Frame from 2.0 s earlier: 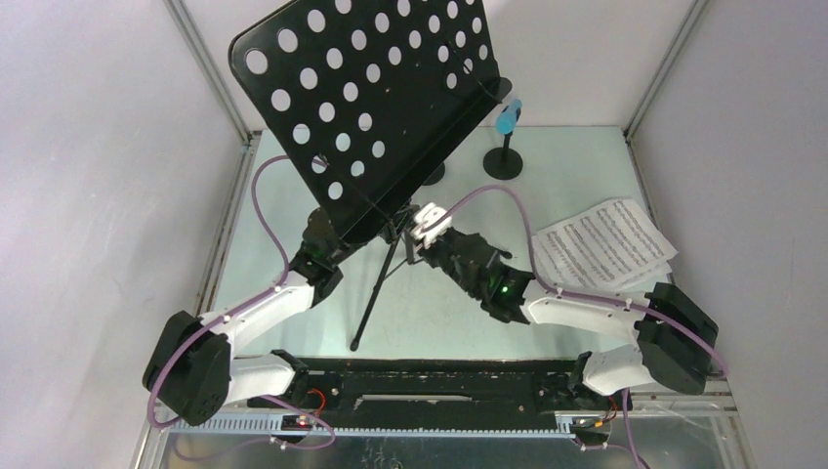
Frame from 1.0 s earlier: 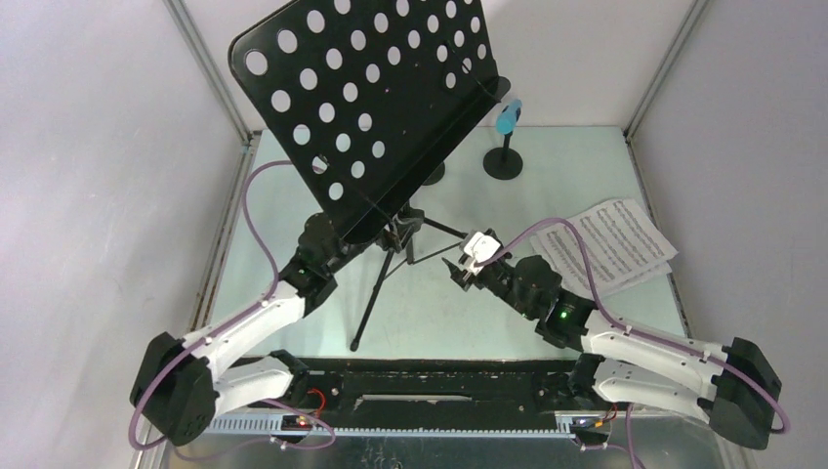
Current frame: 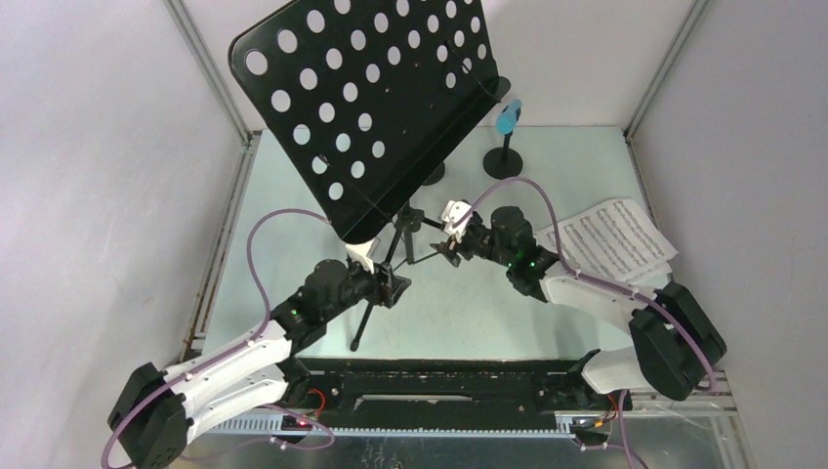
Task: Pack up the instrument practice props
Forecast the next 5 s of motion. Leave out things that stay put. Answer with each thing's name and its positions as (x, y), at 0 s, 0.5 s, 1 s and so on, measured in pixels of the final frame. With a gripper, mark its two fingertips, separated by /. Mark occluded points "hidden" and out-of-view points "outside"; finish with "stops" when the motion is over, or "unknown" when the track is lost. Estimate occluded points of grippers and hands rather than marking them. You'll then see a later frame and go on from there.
black perforated music stand: (375, 127) (375, 127) (380, 131) (382, 127) (374, 120) (358, 114) (383, 111) (394, 119) (395, 135) stops
robot's left gripper: (389, 269)/(409, 280) (394, 269)/(404, 274) (405, 273)/(408, 274) (406, 274)/(408, 276) (399, 273)/(401, 275) (393, 269)/(395, 270) (389, 266)/(391, 267) (389, 275)/(392, 277) (397, 281)/(399, 283) stops
robot's right gripper: (431, 243)/(443, 219) (431, 227)/(434, 220) (434, 233)/(437, 228) (435, 238)/(439, 234) (432, 240)/(435, 237) (426, 237)/(430, 234) (424, 239)/(428, 236) (416, 256)/(428, 246) (422, 268)/(439, 254) (433, 259)/(444, 257) (421, 255)/(430, 261)

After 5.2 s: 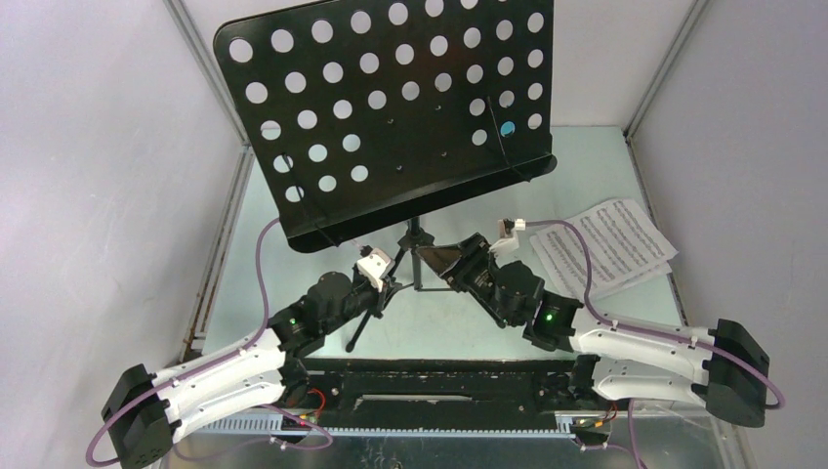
black perforated music stand: (393, 139) (388, 137) (380, 136) (383, 140) (383, 140) (383, 140) (383, 140) (384, 134) (365, 136) (362, 141) (381, 144)
robot's left gripper: (399, 281)/(401, 283) (398, 280)/(400, 282) (395, 277)/(398, 279) (397, 278)/(399, 279) (397, 277)/(399, 279) (397, 277)/(399, 279) (398, 278)/(400, 279) (399, 275)/(401, 277) (401, 265)/(403, 267) (411, 262)/(413, 264) (412, 272)/(414, 275)
robot's right gripper: (419, 249)/(427, 256) (415, 247)/(419, 250) (409, 245)/(416, 244) (409, 250)/(415, 245) (400, 267)/(421, 248) (439, 284)/(469, 257) (439, 274)/(456, 255) (441, 261)/(441, 261) (430, 251)/(430, 251) (423, 251)/(423, 251) (424, 282)/(438, 269)

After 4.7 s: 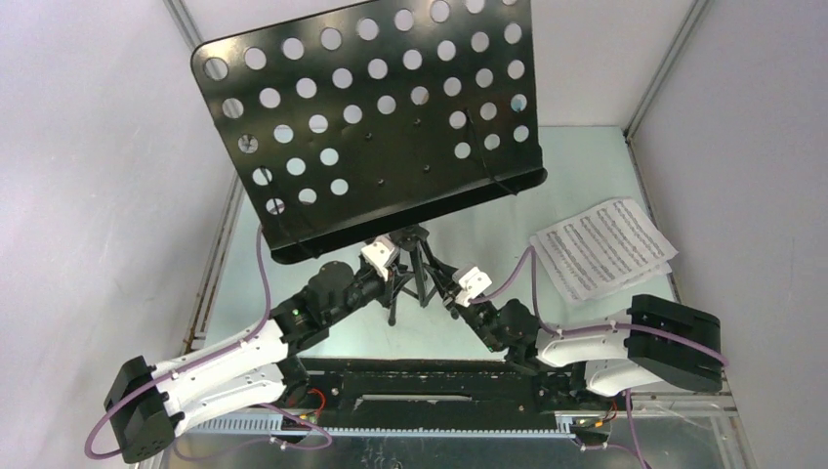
black perforated music stand: (378, 140) (383, 148) (391, 153) (403, 155) (410, 145) (454, 143) (479, 137) (524, 135) (570, 136) (583, 168) (571, 185)
robot's left gripper: (411, 269)/(413, 271) (411, 272)/(413, 274) (415, 273)/(417, 275) (419, 274)/(421, 276) (411, 266)/(434, 295) (408, 263)/(433, 290) (423, 269)/(442, 287) (428, 273)/(439, 284) (447, 272)/(457, 283) (473, 269)/(483, 279) (473, 274)/(483, 282)
robot's right gripper: (427, 261)/(428, 260) (426, 288)/(450, 265) (414, 259)/(443, 233) (401, 265)/(429, 238) (402, 246)/(425, 230) (415, 237)/(416, 236) (423, 237)/(425, 236) (444, 232)/(446, 232) (489, 222)/(492, 223) (521, 225)/(525, 228) (520, 231)/(524, 234)

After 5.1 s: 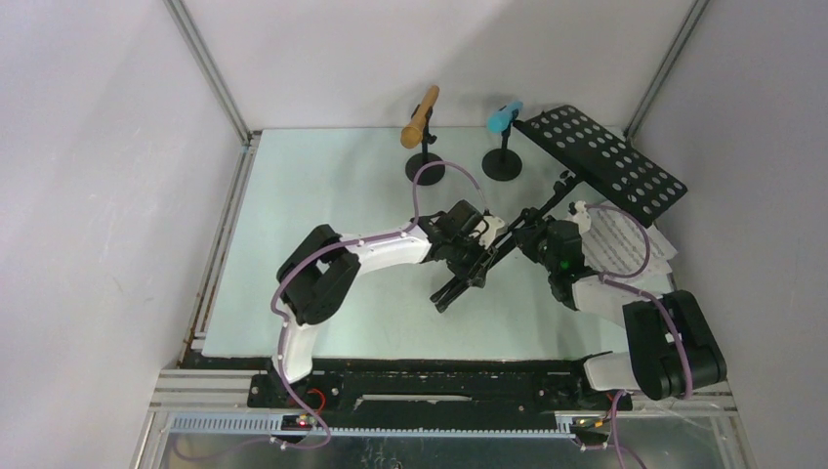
blue toy microphone: (505, 117) (506, 118) (506, 118) (506, 118) (506, 118) (506, 118) (503, 118) (494, 111) (487, 102) (466, 121) (441, 163)
black round-base microphone stand: (502, 155) (502, 155) (502, 155) (502, 155) (502, 155) (502, 155) (501, 155) (497, 153) (491, 149) (471, 163) (443, 199)
robot's left gripper: (473, 275)/(483, 283) (466, 270)/(477, 279) (454, 248)/(479, 268) (393, 238)/(425, 254) (351, 270)/(385, 274) (342, 278)/(377, 282) (342, 276)/(377, 280) (342, 276)/(377, 281) (343, 277)/(377, 282) (342, 276)/(377, 280) (329, 254)/(365, 257)
robot's right gripper: (520, 232)/(523, 235) (526, 222)/(550, 239) (536, 227)/(563, 243) (551, 235)/(572, 255) (508, 219)/(532, 225) (492, 175)/(517, 175) (491, 136)/(515, 137) (489, 128)/(509, 129) (487, 122)/(495, 122) (464, 139)/(472, 136) (428, 165)/(435, 159)

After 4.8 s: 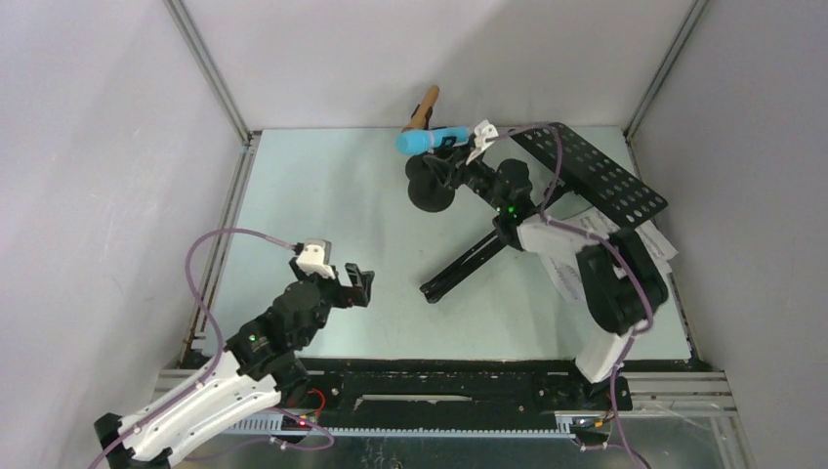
blue toy microphone: (432, 139) (458, 216) (464, 277) (464, 291) (464, 293) (464, 295) (468, 289) (446, 295) (404, 287) (388, 273) (392, 275)
black round-base microphone stand: (433, 179) (463, 241) (484, 293) (486, 303) (486, 303) (486, 304) (486, 302) (508, 291) (523, 282) (515, 271) (502, 253)
robot's left gripper: (335, 267)/(371, 271) (311, 246)/(347, 249) (367, 251)/(398, 270) (408, 282)/(435, 308) (436, 292)/(459, 319) (453, 307)/(466, 322) (452, 304)/(462, 316) (433, 300)/(443, 312) (387, 306)/(399, 315) (374, 283)/(389, 283) (387, 284)/(401, 283)
robot's right gripper: (429, 153)/(436, 148) (451, 217)/(460, 210) (466, 287)/(473, 279) (466, 292)/(472, 283) (465, 295)/(472, 286) (465, 295)/(472, 286) (469, 287)/(476, 279) (489, 269)/(498, 262) (526, 257)/(536, 254) (505, 262)/(514, 257) (489, 252)/(498, 246)

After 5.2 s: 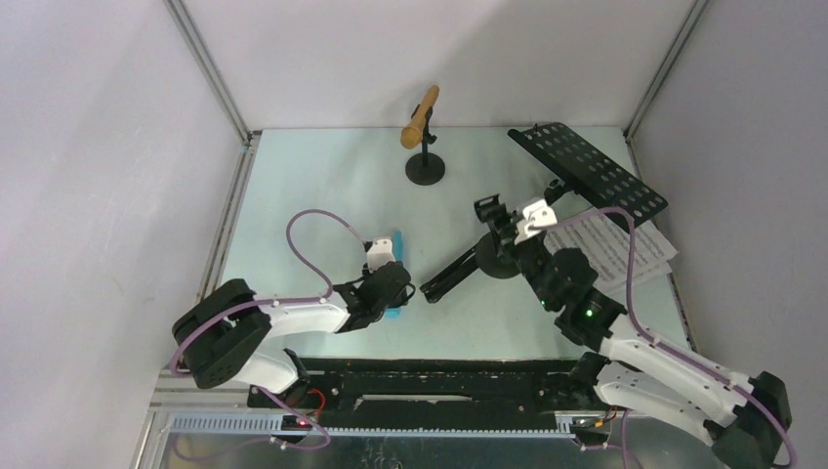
black round-base microphone stand: (495, 244) (485, 199) (470, 186) stops
tan toy microphone: (419, 118) (419, 118) (419, 118) (419, 118) (419, 118) (419, 118) (419, 118) (419, 120) (417, 132) (421, 162) (426, 193)
black round-base microphone stand: (426, 157) (426, 157) (426, 157) (426, 157) (426, 157) (426, 157) (425, 157) (425, 157) (424, 165) (429, 192) (435, 220)
robot's left gripper: (390, 287)/(404, 286) (384, 288)/(413, 285) (372, 283)/(405, 279) (358, 275)/(391, 271) (353, 259)/(388, 256) (346, 252)/(380, 253) (334, 259)/(368, 260) stops
robot's right gripper: (490, 216)/(500, 211) (484, 164)/(493, 162) (466, 161)/(473, 159) (463, 178)/(486, 170) (461, 204)/(485, 194) (439, 131)/(464, 139) (411, 113)/(434, 127) (410, 120)/(426, 136) (405, 127)/(412, 135) (404, 152)/(413, 160) (417, 197)/(427, 203)

